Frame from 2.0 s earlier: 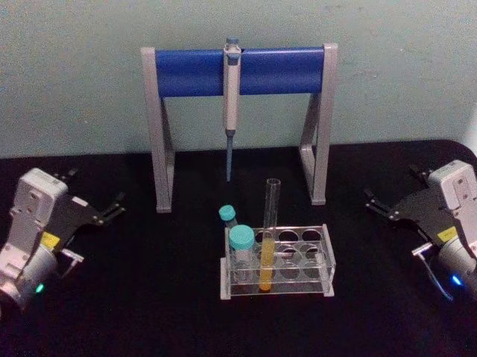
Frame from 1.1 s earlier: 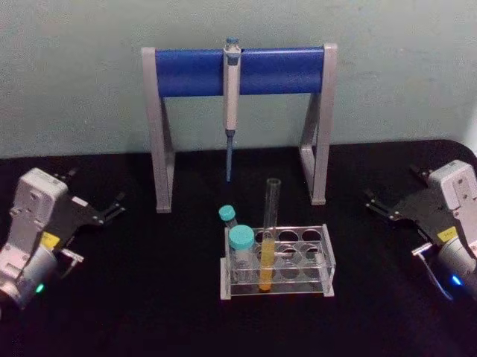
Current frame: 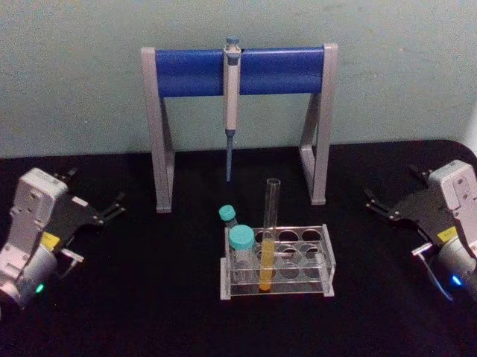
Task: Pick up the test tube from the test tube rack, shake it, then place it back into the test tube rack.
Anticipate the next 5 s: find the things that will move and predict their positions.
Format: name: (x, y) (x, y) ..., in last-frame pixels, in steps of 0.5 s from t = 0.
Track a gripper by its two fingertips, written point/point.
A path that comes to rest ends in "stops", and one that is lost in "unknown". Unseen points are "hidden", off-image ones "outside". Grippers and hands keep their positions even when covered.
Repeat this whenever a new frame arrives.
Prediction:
robot's right gripper: (370, 191)/(413, 167) (362, 197)/(404, 174) (328, 213)/(369, 189) (293, 232)/(329, 207) (270, 225)/(304, 200) (254, 220)/(285, 196) (250, 221)/(281, 198) (250, 222)/(281, 199) (254, 217)/(276, 201) (263, 212)/(270, 207) (263, 212)/(270, 207)

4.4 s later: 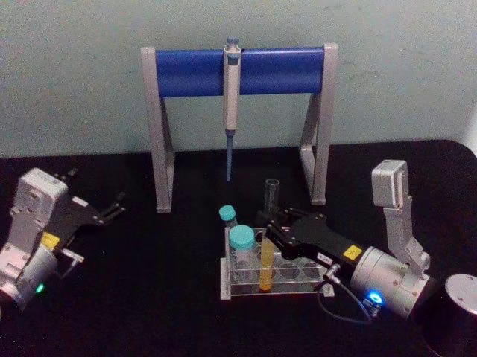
glass test tube with yellow liquid: (268, 234) (268, 235) (267, 236) (268, 229) (270, 216) (277, 190) (281, 168) (288, 165) (302, 175) (276, 190) (286, 166)
robot's right gripper: (261, 213)/(271, 206) (263, 212)/(270, 207) (261, 214)/(268, 208) (259, 216)/(267, 209) (263, 199)/(270, 191) (272, 170)/(280, 162) (274, 149)/(282, 142) (283, 144)/(291, 137) (301, 164)/(309, 156) (269, 171)/(277, 163) (282, 147)/(290, 141)

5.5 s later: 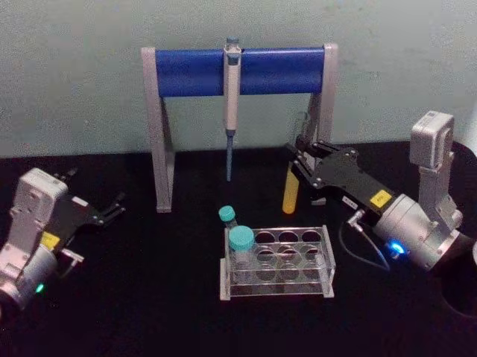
glass test tube with yellow liquid: (296, 163) (302, 176) (287, 193) (290, 175) (293, 163) (295, 165) (291, 171) (288, 177) (292, 170) (300, 163) (301, 163)
robot's right gripper: (291, 145)/(299, 138) (301, 158)/(310, 151) (274, 178)/(282, 170) (274, 151)/(282, 144) (289, 145)/(298, 138) (291, 143)/(299, 137) (311, 149)/(320, 143) (295, 173)/(303, 166) (283, 149)/(292, 143) (297, 143)/(306, 137) (296, 143)/(304, 137)

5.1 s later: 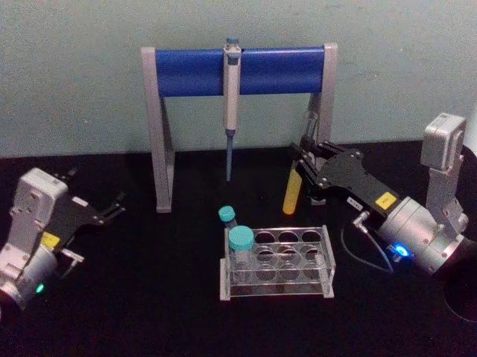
glass test tube with yellow liquid: (300, 163) (290, 177) (280, 197) (274, 213) (273, 219) (271, 226) (268, 234) (268, 238) (267, 237) (263, 236) (263, 236)
robot's right gripper: (296, 144)/(304, 138) (288, 153)/(296, 147) (272, 182)/(279, 173) (268, 195)/(275, 187) (266, 201)/(273, 193) (264, 208)/(271, 201) (261, 217)/(268, 210) (262, 221)/(269, 213) (260, 223)/(269, 214) (252, 229)/(275, 206) (249, 233)/(279, 202)

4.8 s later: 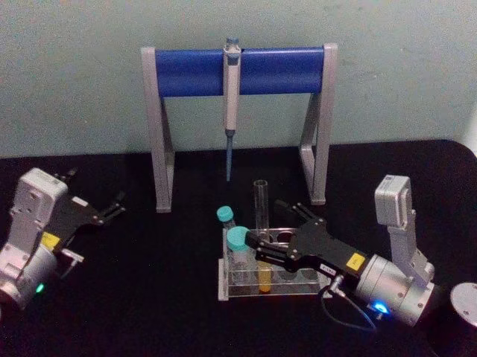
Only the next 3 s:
robot's right gripper: (249, 233)/(279, 203) (254, 219)/(284, 186) (329, 164)/(373, 139) (350, 199)/(393, 184) (344, 224)/(385, 211) stops

